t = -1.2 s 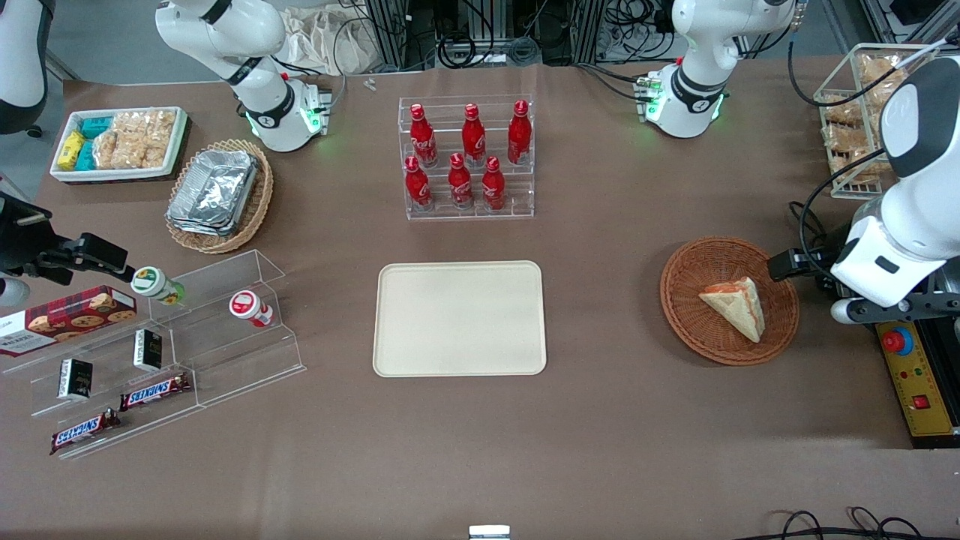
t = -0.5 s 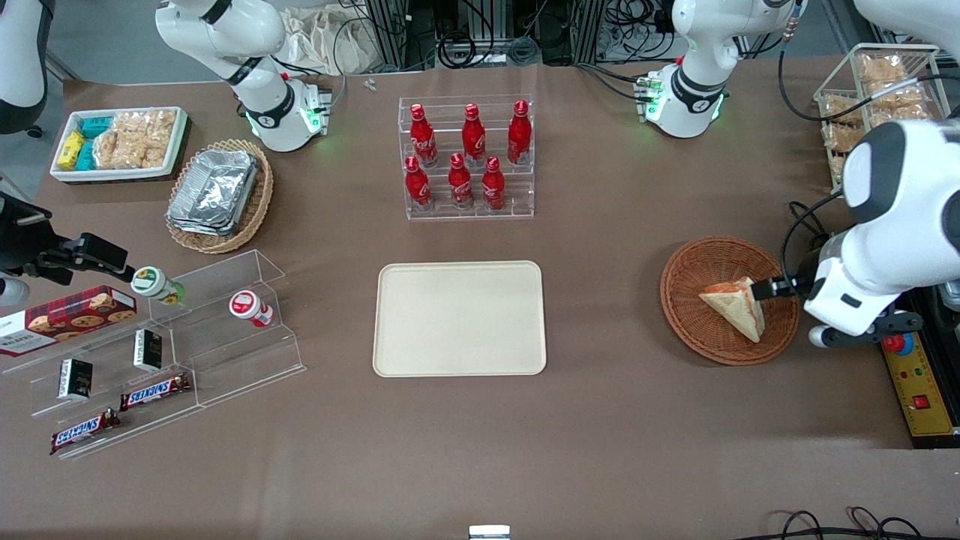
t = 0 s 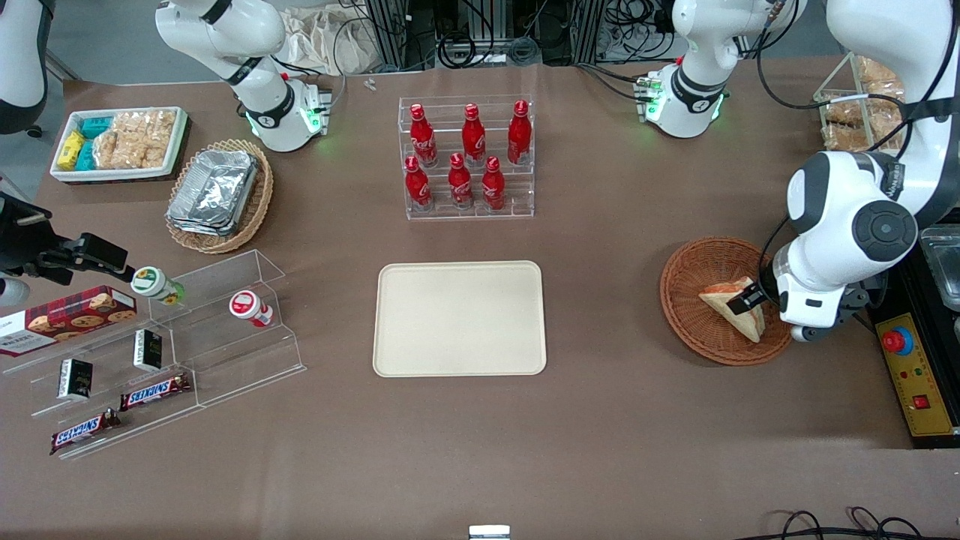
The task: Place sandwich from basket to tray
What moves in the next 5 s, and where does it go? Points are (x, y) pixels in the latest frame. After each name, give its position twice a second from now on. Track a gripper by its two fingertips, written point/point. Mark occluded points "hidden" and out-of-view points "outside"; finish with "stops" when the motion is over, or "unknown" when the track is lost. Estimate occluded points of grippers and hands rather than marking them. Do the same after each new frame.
triangular sandwich: (735, 307) (735, 307) (735, 307) (735, 307) (735, 307) (735, 307) (741, 307) (790, 296) (748, 290) (639, 305) hidden
gripper: (736, 307)/(768, 282) (755, 307)/(785, 276) (745, 311)/(771, 282) (744, 308)/(769, 280) (736, 313)/(761, 285) (725, 313)/(747, 288) (731, 305)/(742, 294) (799, 292)/(809, 287) (738, 271)/(750, 268) (609, 295)/(620, 295) (524, 324)/(533, 324)

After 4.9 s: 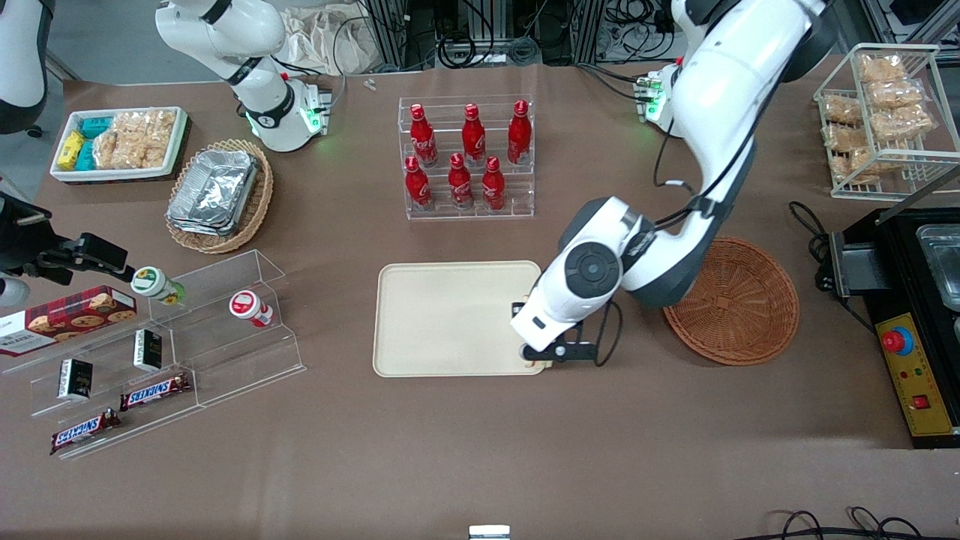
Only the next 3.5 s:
gripper: (533, 322)/(542, 322) (513, 320)/(521, 320) (515, 320)/(526, 320) (503, 324)/(540, 324) (562, 339)/(607, 332) (637, 310)/(689, 299) (745, 282)/(801, 272) (819, 267)/(881, 263)

